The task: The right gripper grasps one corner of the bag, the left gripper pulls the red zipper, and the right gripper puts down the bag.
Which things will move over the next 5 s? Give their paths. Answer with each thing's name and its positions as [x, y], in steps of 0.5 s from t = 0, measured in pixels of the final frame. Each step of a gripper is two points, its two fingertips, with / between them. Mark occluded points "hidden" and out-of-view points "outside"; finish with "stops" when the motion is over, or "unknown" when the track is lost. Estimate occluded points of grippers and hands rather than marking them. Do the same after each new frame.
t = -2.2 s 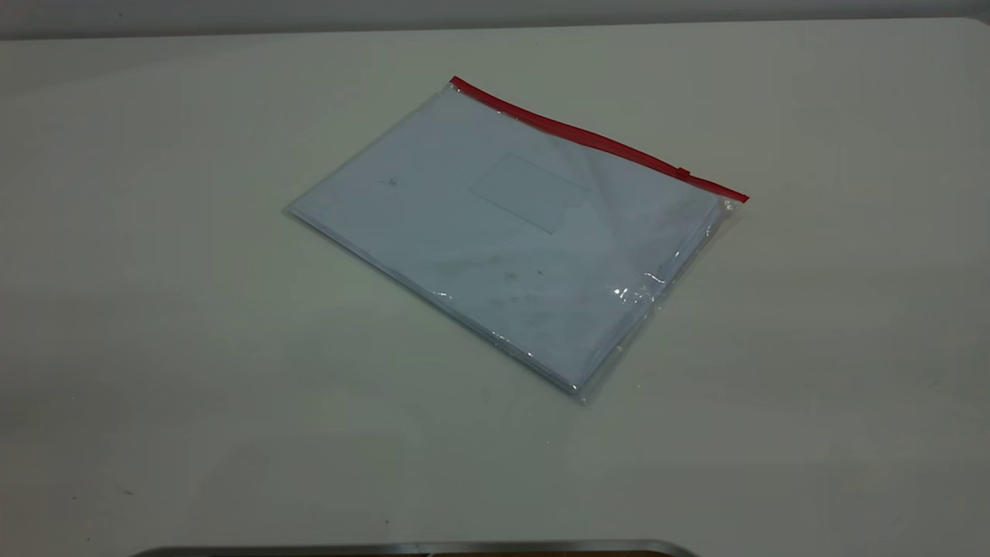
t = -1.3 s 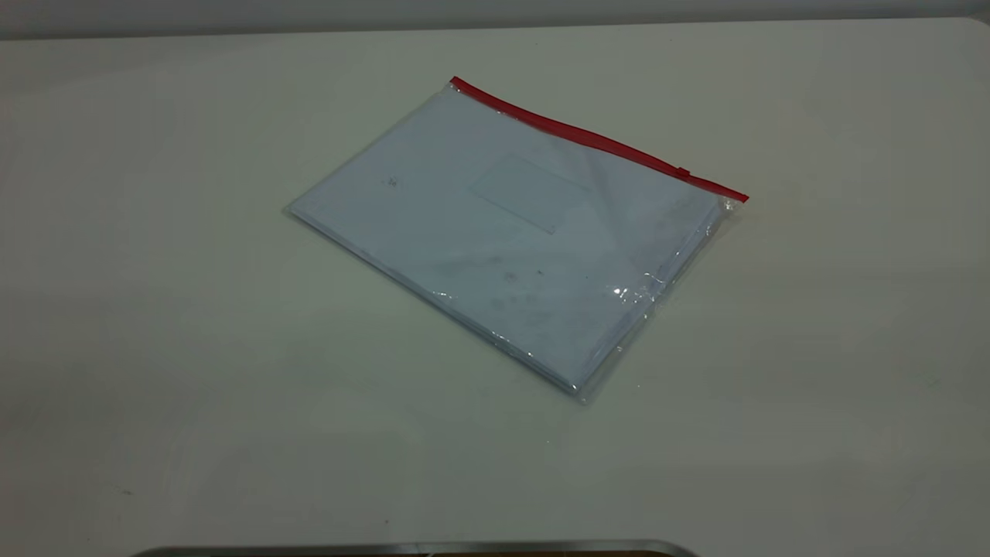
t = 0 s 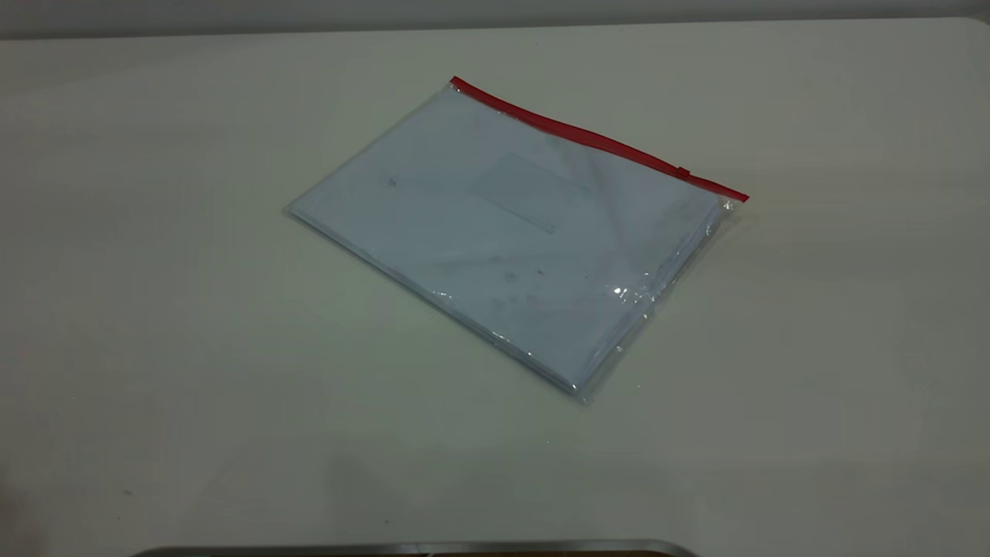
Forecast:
clear document bag with red zipper: [521, 229] [521, 229] [521, 229] [521, 229] [521, 229] [521, 229] [516, 226] [511, 224] [506, 222] [466, 240] [420, 275]
robot's left gripper: outside outside outside outside/[285, 12] outside/[287, 9] outside/[287, 11] outside/[287, 12] outside/[288, 12] outside/[287, 9] outside/[308, 5] [380, 6]/[402, 60]
robot's right gripper: outside outside outside [868, 176]/[936, 180] [739, 168]/[784, 177] [706, 219]/[745, 229] [689, 212]/[726, 223] [651, 180]/[673, 192] [661, 184]/[662, 184] [607, 160]/[607, 159] [540, 165]/[539, 164]

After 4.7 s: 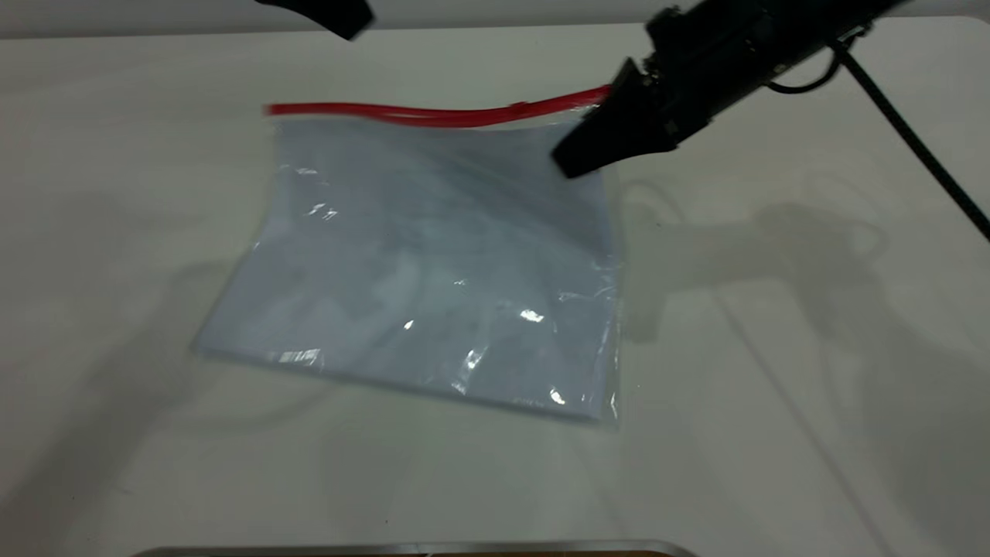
clear document bag with red zipper: [433, 255] [410, 290] [408, 298] [408, 299] [408, 296] [416, 286] [441, 265] [471, 246] [498, 236] [512, 232] [513, 236]
robot's left gripper: outside/[367, 26] [403, 73]/[420, 123] [487, 64]/[497, 109] [524, 98]/[532, 142] [531, 122]/[533, 140] [534, 124]/[534, 128] [525, 106]/[526, 109] [449, 112]/[449, 115] [363, 136]/[364, 139] [302, 158]/[303, 161] [269, 166]/[271, 170]
robot's right gripper: [559, 165]/[559, 163] [544, 171]/[544, 170] [548, 175]/[548, 173] [548, 175]/[548, 173] [548, 171]/[548, 169] [553, 163]/[553, 162] [587, 131]/[587, 130] [627, 109]/[627, 108] [664, 93]/[665, 92] stops

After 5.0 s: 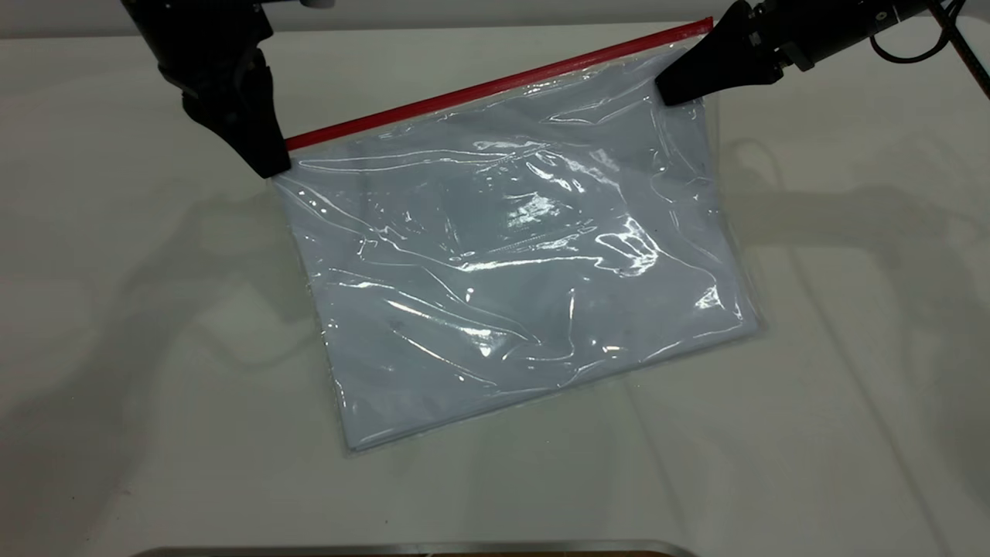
clear document bag with red zipper: [510, 232] [546, 285] stops
robot's left gripper: [271, 168]/[272, 171] [257, 138]/[273, 166] outside outside outside outside outside outside outside outside outside
robot's right gripper: [667, 91]/[670, 90] [678, 85]/[708, 79] outside outside outside outside outside outside outside stops

